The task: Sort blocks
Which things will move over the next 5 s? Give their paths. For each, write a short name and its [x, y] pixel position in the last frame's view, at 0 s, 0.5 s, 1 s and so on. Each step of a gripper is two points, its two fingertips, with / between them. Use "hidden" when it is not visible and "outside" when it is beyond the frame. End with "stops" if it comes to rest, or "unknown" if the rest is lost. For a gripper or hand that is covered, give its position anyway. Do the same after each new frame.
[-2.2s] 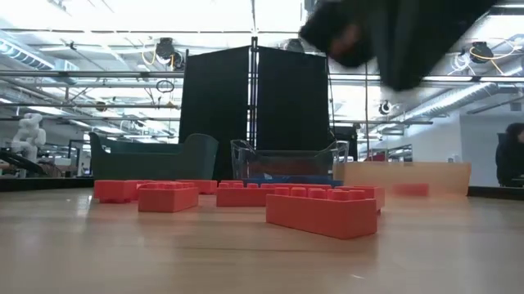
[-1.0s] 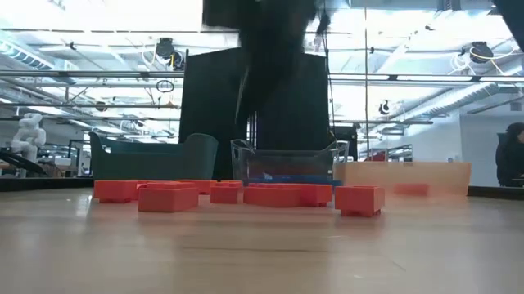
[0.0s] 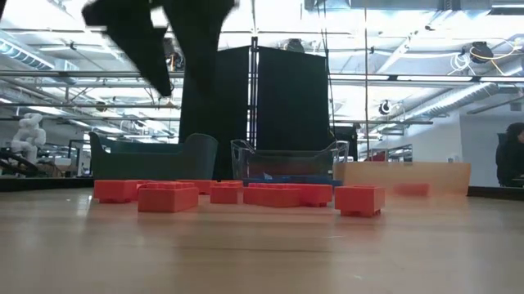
red-orange block: [168, 198] [168, 198] [168, 198] [168, 198] [171, 198] [279, 119] [339, 79] [373, 90] [362, 110] [364, 137] [365, 140]
robot's left gripper: [168, 94]/[206, 91] [159, 156]/[199, 168] [117, 167]/[161, 174] [153, 181]/[207, 178] [149, 213]/[181, 216] [252, 149]/[275, 142] [343, 86]/[354, 75] [380, 94]/[388, 83] [362, 113]/[372, 105] [364, 139]/[374, 133] [364, 143]/[376, 137]

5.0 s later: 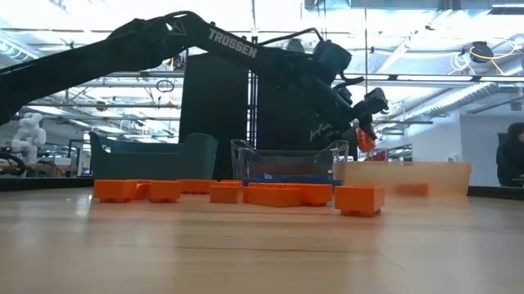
red-orange block: [365, 140] [363, 185] stops
red-orange block: [359, 201] [359, 201] [359, 201] [359, 201] [359, 201] [358, 201] [365, 182] [405, 106] [370, 94] [368, 112] [366, 131]
robot's left gripper: [364, 143]/[376, 137] [370, 132]/[389, 119] [357, 39]/[366, 24] [353, 149]/[348, 145] [346, 145]/[384, 133] [351, 185]/[397, 182] [341, 232]/[366, 234] [405, 109]/[424, 100] [364, 88]/[374, 81] [373, 127]/[384, 121] [366, 135]/[376, 130]

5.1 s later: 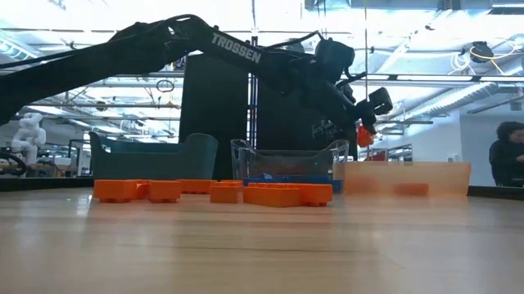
red-orange block: [365, 136] [367, 182] [368, 189] stops
red-orange block: [301, 194] [301, 194] [301, 194] [301, 194] [301, 194] [305, 194] [373, 133] [383, 66] [369, 93] [368, 120] [367, 141]
robot's left gripper: [365, 136]/[376, 131] [363, 135]/[384, 124] [363, 15]/outside [356, 135]/[348, 133] [323, 200]/[298, 206] [321, 207]/[311, 212] [383, 141]/[390, 141] [391, 49]/[402, 43] [367, 87]/[378, 83] [369, 120]/[379, 115] [366, 139]/[376, 134]

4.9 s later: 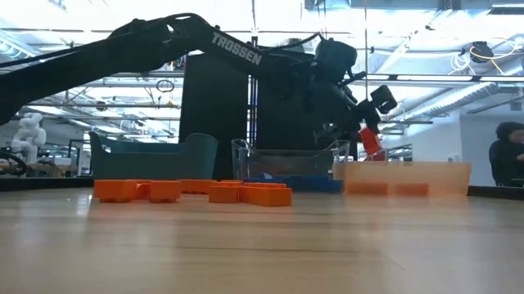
red-orange block: [369, 140] [365, 142] [369, 166] [373, 178] stops
robot's left gripper: [368, 137]/[378, 131] [364, 140]/[374, 135] [359, 142]/[379, 132] [385, 67]/[406, 52] [302, 87]/[303, 86] [198, 153]/[188, 148] [204, 120]/[199, 120] [196, 153]/[192, 157] [200, 163]/[197, 170] [196, 168]/[196, 174] [200, 173]/[190, 180]

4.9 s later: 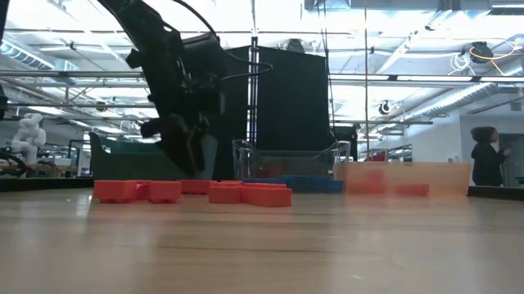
red-orange block: [374, 179] [374, 179] [374, 179] [374, 179] [374, 179] [374, 179] [374, 179] [374, 179] [374, 179] [383, 180] [397, 183]
red-orange block: [196, 187] [196, 187] [195, 187] [281, 89] [341, 54] [351, 81] [360, 108] [362, 128] [362, 134] [367, 155] [376, 186]
robot's left gripper: [201, 170]/[191, 176] [194, 194]/[184, 198] [190, 195]/[187, 197] [280, 86]/[286, 81] [342, 63]/[350, 58] [367, 81]/[377, 76] [364, 113]/[375, 109] [364, 132]/[374, 130] [362, 136]/[373, 135] [358, 137]/[373, 135] [373, 114]/[389, 109]

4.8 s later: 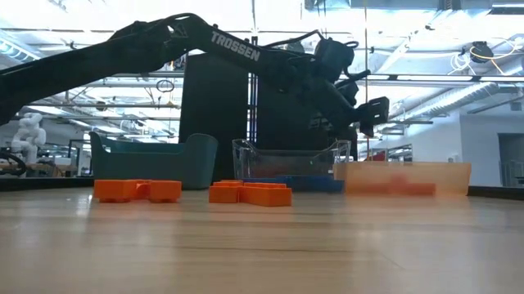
robot's left gripper: [358, 135]/[375, 133] [386, 55]/[397, 49] [347, 87]/[334, 76] [283, 118]/[259, 112] [253, 137]/[235, 134] [289, 119]/[280, 119] [290, 147]/[269, 155] [289, 153]/[270, 165] [273, 167]/[241, 175] [281, 202]/[246, 217] [266, 216]/[250, 222]

